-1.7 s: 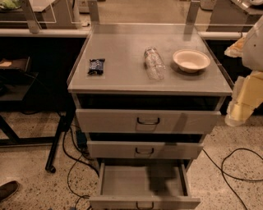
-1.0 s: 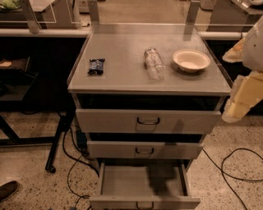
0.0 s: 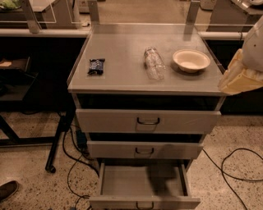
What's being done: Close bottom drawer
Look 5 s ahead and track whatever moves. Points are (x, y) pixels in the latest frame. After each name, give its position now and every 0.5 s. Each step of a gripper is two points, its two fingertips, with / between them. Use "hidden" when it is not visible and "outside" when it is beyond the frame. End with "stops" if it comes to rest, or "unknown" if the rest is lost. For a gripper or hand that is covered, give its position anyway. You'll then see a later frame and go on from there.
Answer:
robot gripper with yellow fingers: (222, 89)/(220, 85) (215, 106)/(214, 102) (209, 123)/(207, 118) (203, 140)/(202, 136) (200, 151)/(198, 146) (194, 161)/(193, 157) (184, 182)/(183, 178) (183, 186)/(182, 183) (182, 192)/(181, 189) (181, 194)/(180, 192) (175, 206)/(174, 203)

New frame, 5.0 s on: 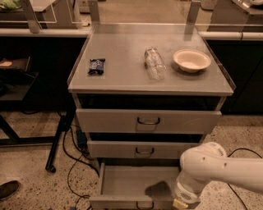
robot gripper with yellow fingers: (175, 206)/(174, 203) (172, 208)/(171, 207) (169, 208)/(168, 208) (165, 208)/(164, 208) (164, 208)/(163, 208) (165, 208)/(164, 208) (167, 208)/(166, 208) (168, 208)/(166, 207) (168, 205)/(166, 202) (168, 201)/(166, 198) (168, 199)/(166, 196)

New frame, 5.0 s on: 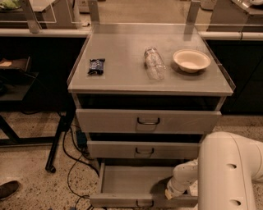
gray drawer with black handle: (144, 182) (144, 180) (144, 179) (143, 178) (143, 178) (143, 178) (143, 175) (143, 170) stops
robot gripper with yellow fingers: (168, 199)/(166, 196) (171, 200)/(169, 196) (174, 200)/(172, 197) (175, 201)/(173, 197) (176, 205)/(174, 202) (177, 207)/(175, 203) (176, 200)/(174, 196) (174, 189)/(172, 185) (173, 187)/(172, 183) stops

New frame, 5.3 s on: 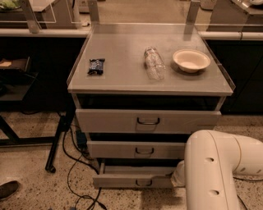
gray drawer with black handle: (143, 168) (143, 167) (143, 166) (143, 166) (143, 166) (143, 166) (143, 166) (143, 166) (143, 166) (143, 163) (143, 162)
robot gripper with yellow fingers: (174, 186)/(172, 182) (165, 188)/(181, 180) (161, 189)/(185, 178) (165, 188)/(181, 179) (171, 187)/(173, 181) (174, 186)/(172, 182) (173, 187)/(172, 183) (173, 185)/(171, 181) (173, 183)/(171, 180) (173, 179)/(172, 176) (174, 177)/(173, 173)

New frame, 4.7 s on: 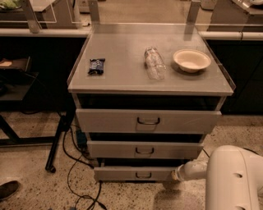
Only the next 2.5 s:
robot gripper with yellow fingers: (173, 178)/(172, 174) (174, 176)/(173, 172) (175, 176)/(174, 172) (175, 176)/(174, 172) (175, 176)/(174, 172) (169, 176)/(179, 171)

